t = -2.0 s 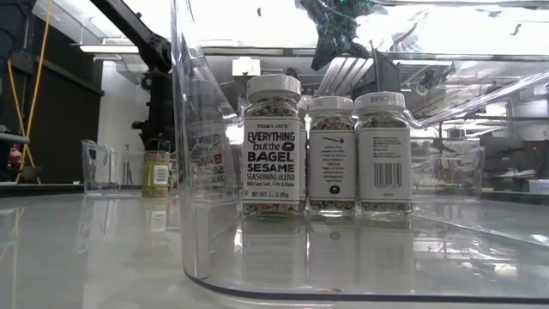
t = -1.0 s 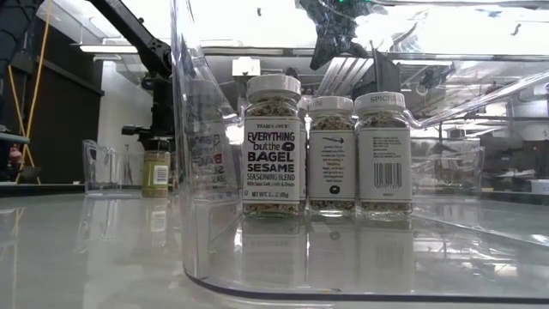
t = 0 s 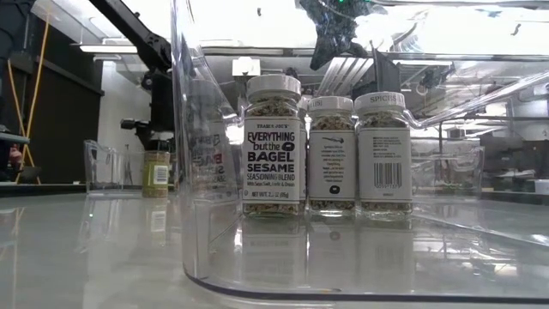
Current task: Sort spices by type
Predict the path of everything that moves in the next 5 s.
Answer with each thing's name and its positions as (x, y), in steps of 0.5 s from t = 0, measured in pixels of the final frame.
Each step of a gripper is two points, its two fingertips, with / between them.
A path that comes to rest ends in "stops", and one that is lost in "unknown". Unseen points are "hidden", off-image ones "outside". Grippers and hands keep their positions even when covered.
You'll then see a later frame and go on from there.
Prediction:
robot's left gripper: (153, 158)/(170, 161) (164, 155)/(167, 156) (154, 177)/(154, 177) (161, 174)/(161, 174) (168, 155)/(168, 155) (197, 85)/(198, 85) (211, 58)/(211, 58) (216, 46)/(216, 46) (217, 44)/(217, 44) (223, 17)/(223, 17) outside
robot's right gripper: (313, 70)/(313, 70) (311, 69)/(311, 69) (310, 86)/(310, 86) (308, 91)/(308, 91) (301, 86)/(301, 86) (355, 46)/(355, 46) outside outside outside (403, 165)/(403, 165) (265, 167)/(265, 167)

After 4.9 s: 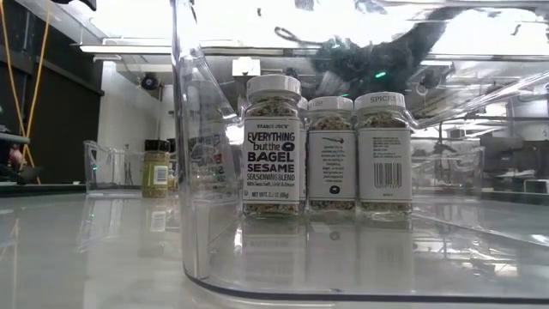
pinkish-brown spice jar: hidden (220, 173) (220, 173) (220, 173) (220, 173) hidden (154, 154) (152, 164) (150, 171) stops
robot's left gripper: outside outside (222, 43)/(218, 27) (223, 150)/(220, 150) (218, 181)/(213, 185) (218, 133)/(218, 134) (145, 131)/(154, 132) (137, 170)/(148, 171) (140, 174)/(152, 175) (138, 172)/(162, 173) (140, 158)/(162, 158)
robot's right gripper: (293, 171)/(293, 171) (240, 117)/(240, 117) (322, 86)/(322, 86) (347, 70)/(347, 70) (347, 71)/(347, 71) (344, 70)/(344, 70) (337, 79)/(337, 79) (317, 81)/(317, 81) (312, 77)/(312, 77) stops

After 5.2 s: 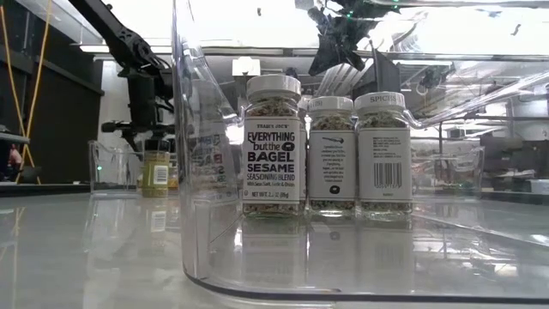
robot's left gripper: (143, 158)/(154, 159) (140, 160)/(140, 160) (138, 163)/(138, 163) (148, 164)/(148, 164) (153, 151)/(153, 151) (194, 149)/(194, 149) (198, 167)/(198, 167) (201, 177)/(201, 177) (200, 174)/(200, 174) (201, 175)/(201, 175) (197, 125)/(197, 125)

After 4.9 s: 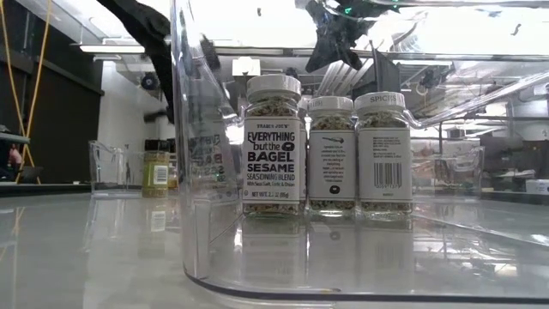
yellow-green spice jar with black lid: (156, 169) (156, 169) (156, 169) (156, 169) (156, 169) (160, 169) (164, 169) (167, 169) (168, 169) (179, 169) (203, 169)
robot's left gripper: (197, 144)/(197, 144) (179, 73)/(180, 72) (169, 101)/(179, 92) (165, 121)/(181, 118) (153, 140)/(168, 140) (152, 136)/(164, 139) (154, 130)/(154, 130) (161, 132)/(161, 132) (173, 136)/(173, 136) (190, 139)/(190, 139) (205, 142)/(205, 142)
robot's right gripper: (308, 72)/(308, 72) (308, 72)/(308, 72) (308, 72)/(308, 72) (308, 72)/(308, 72) (308, 72)/(308, 72) (308, 72)/(308, 72) (308, 72)/(308, 72) (308, 72)/(308, 72) (308, 73)/(308, 73) (334, 68)/(334, 68) (342, 55)/(342, 55)

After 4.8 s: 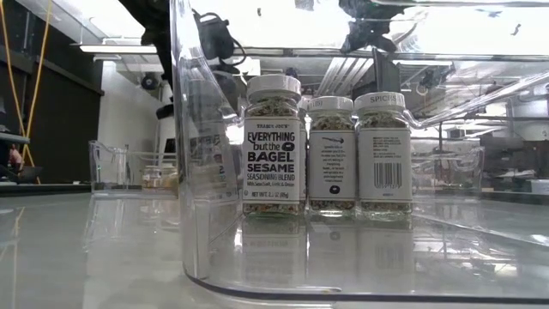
yellow-green spice jar with black lid: (196, 169) (214, 170) (214, 170) (214, 170) (214, 170) (214, 170) (214, 170) (214, 170) (214, 170) hidden hidden
robot's left gripper: (209, 142)/(209, 142) (200, 151)/(200, 151) (197, 163)/(197, 163) (194, 176)/(194, 176) (170, 180)/(170, 180) (151, 129)/(151, 129) (149, 108)/(149, 108) (151, 107)/(151, 107) (151, 106)/(152, 106) (168, 93)/(168, 93) (234, 60)/(236, 54)
robot's right gripper: (341, 56)/(341, 56) (342, 56)/(342, 56) (343, 56)/(343, 56) (342, 56)/(342, 56) (327, 58)/(327, 58) (274, 122)/(283, 129) (253, 155)/(280, 170) (230, 168)/(257, 184) (241, 191)/(271, 195) (289, 171)/(299, 168) (339, 88)/(347, 88)

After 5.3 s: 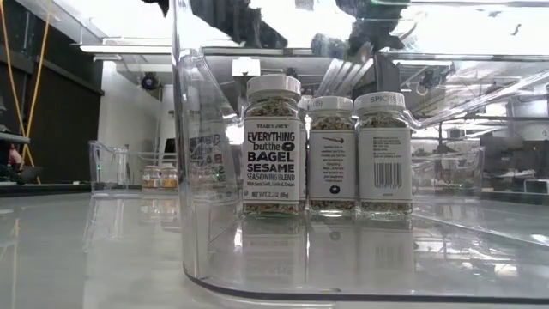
yellow-green spice jar with black lid: (331, 47) (333, 47) (329, 54) (326, 60) (317, 64) (282, 56) (272, 49) (268, 42) (269, 37) (277, 33) (285, 30)
robot's left gripper: (278, 46)/(283, 43) (304, 54)/(311, 53) (315, 42)/(318, 36) (319, 36)/(321, 30) (297, 69)/(298, 66) (259, 58)/(262, 52) (271, 44)/(272, 39) (257, 52)/(259, 50) (250, 35)/(251, 28) (261, 28)/(263, 19) (264, 28)/(265, 21)
robot's right gripper: (349, 59)/(356, 66) (350, 58)/(356, 65) (352, 57)/(352, 65) (346, 50)/(343, 57) (340, 40)/(341, 54) (283, 7)/(290, 28) (268, 9)/(273, 27) (280, 19)/(283, 33) (275, 34)/(280, 42) (260, 35)/(265, 44) (263, 38)/(265, 42)

